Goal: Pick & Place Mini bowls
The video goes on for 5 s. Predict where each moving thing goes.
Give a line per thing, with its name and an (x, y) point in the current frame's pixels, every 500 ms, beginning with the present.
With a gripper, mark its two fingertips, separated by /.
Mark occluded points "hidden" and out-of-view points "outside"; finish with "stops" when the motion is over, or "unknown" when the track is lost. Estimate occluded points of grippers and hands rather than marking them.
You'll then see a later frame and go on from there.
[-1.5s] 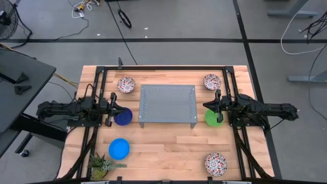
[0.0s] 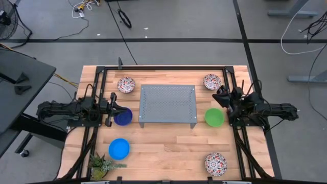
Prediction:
robot's right gripper: (213, 96)/(213, 95) (223, 90)/(222, 89) (228, 85)/(227, 85) (233, 80)/(233, 80) (232, 74)/(231, 73) (228, 68)/(228, 68) (222, 61)/(222, 60) (222, 52)/(222, 51) (225, 46)/(226, 45) (224, 46)/(225, 45) (220, 60)/(221, 59)

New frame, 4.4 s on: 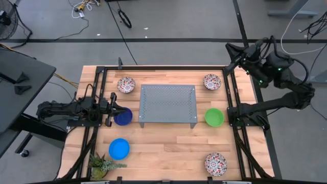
robot's right gripper: (225, 45)/(226, 44) (221, 57)/(222, 56) (220, 67)/(220, 66) (218, 77)/(218, 77) (214, 83)/(214, 82) (212, 85)/(212, 85) (211, 89)/(212, 86) (209, 92)/(210, 86) (208, 91)/(209, 86) (208, 90)/(209, 87) (208, 88)/(208, 87)

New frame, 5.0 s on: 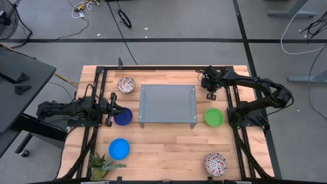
floral patterned mini bowl: hidden hidden (211, 77) (212, 71) (210, 66) (201, 72) (191, 82) (185, 91) (184, 99) stops
robot's right gripper: (208, 88)/(208, 87) (208, 88)/(208, 88) (208, 85)/(208, 85) (210, 79)/(210, 79) (208, 72)/(208, 72) (203, 82)/(203, 82) (194, 90)/(194, 90) (191, 102)/(191, 102) (191, 108)/(191, 108) (189, 109)/(189, 109) (189, 110)/(189, 110)

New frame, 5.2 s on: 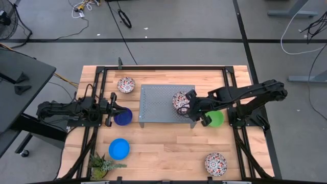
robot's right gripper: (189, 110)/(189, 110) (188, 112)/(188, 111) (188, 113)/(187, 110) (190, 112)/(188, 108) (200, 114)/(198, 110) (207, 128)/(204, 124) (211, 141)/(208, 137) (215, 150)/(211, 146) (215, 157)/(211, 154) stops

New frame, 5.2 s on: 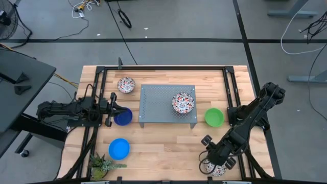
floral patterned mini bowl: (216, 164) (216, 164) (216, 164) (216, 163) (220, 162) (221, 164) (215, 169) (206, 169) (198, 149) (191, 123) (183, 98)
robot's right gripper: (214, 161)/(209, 155) (212, 163)/(207, 157) (213, 159)/(207, 153) (213, 156)/(209, 152) (212, 155)/(211, 154) (213, 157)/(212, 156) (208, 161)/(207, 161) (199, 160)/(199, 160) (193, 144)/(193, 144) (186, 114)/(186, 114) (187, 93)/(187, 93)

